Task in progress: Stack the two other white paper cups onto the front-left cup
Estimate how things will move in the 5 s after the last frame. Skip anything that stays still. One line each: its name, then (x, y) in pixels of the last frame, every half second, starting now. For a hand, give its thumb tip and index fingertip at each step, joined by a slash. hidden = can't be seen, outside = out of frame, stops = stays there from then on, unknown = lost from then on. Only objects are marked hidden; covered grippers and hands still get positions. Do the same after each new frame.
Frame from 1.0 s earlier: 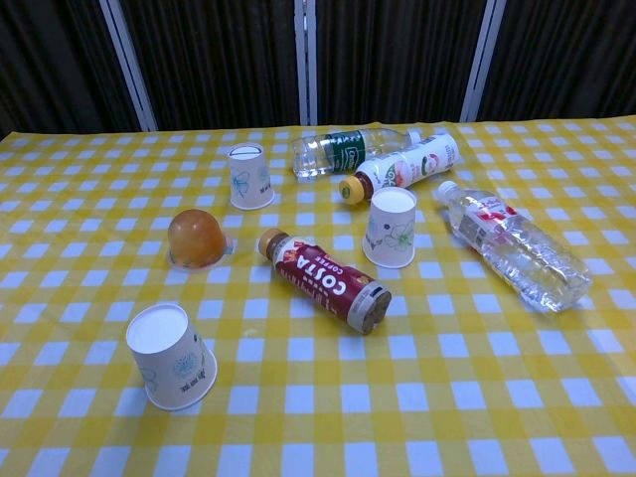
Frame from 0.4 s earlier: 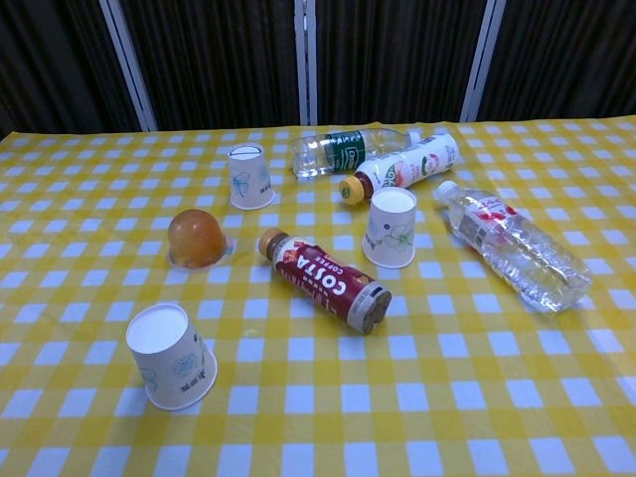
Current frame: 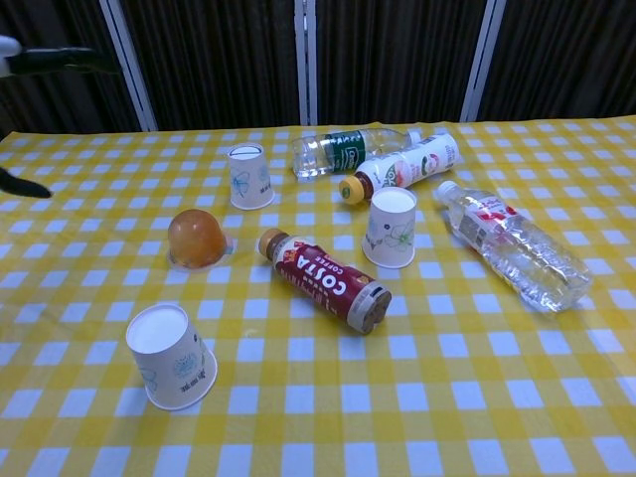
white paper cup with green flower: (391, 228) (391, 228) (391, 228) (391, 228) (391, 210) (360, 167) (264, 168) (159, 225) (140, 283) (142, 300) (161, 349)
five-fingered robot hand: (51, 195)/(119, 70) (253, 179)/(326, 107) (336, 208)/(401, 157) (388, 227)/(427, 195) (389, 208)/(418, 186) (355, 164)/(385, 140) (247, 164)/(288, 137) (127, 221)/(182, 191) (101, 282)/(166, 251) (105, 301)/(168, 272) (78, 322)/(231, 229)

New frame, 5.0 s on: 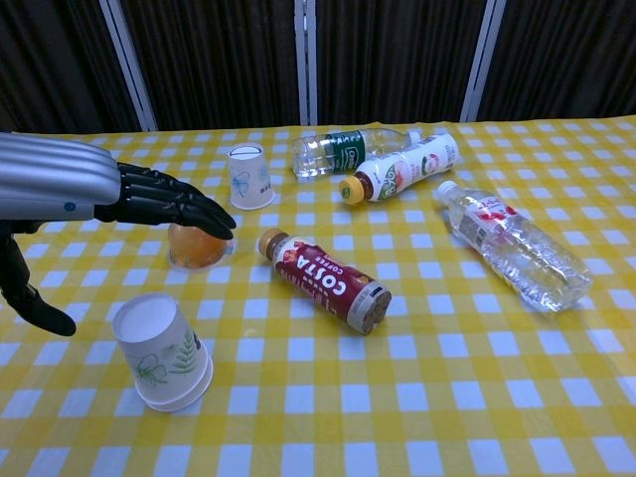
white paper cup with black-marked base: (250, 177) (250, 177) (250, 177) (250, 177) (241, 181) (247, 150) (216, 117) (139, 228) (114, 275) (117, 276) (121, 309)
five-fingered robot hand: (75, 331)/(232, 237) (134, 193)/(222, 102) (229, 167)/(274, 104) (232, 176)/(266, 130) (235, 177)/(250, 152) (237, 147)/(254, 118) (193, 112)/(209, 65) (101, 221)/(159, 188) (72, 268)/(139, 234) (77, 270)/(142, 238) (60, 316)/(156, 265)

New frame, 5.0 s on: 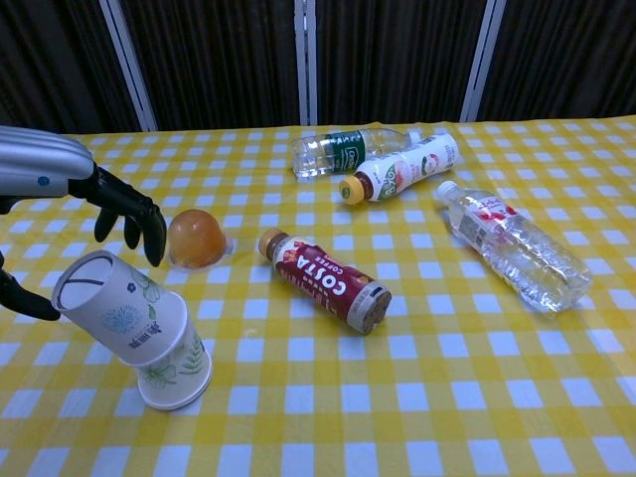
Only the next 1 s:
white paper cup with black-marked base: (121, 309) (159, 347) (159, 347)
five-fingered robot hand: (60, 316)/(156, 265) (67, 333)/(204, 235) (30, 208)/(100, 81)

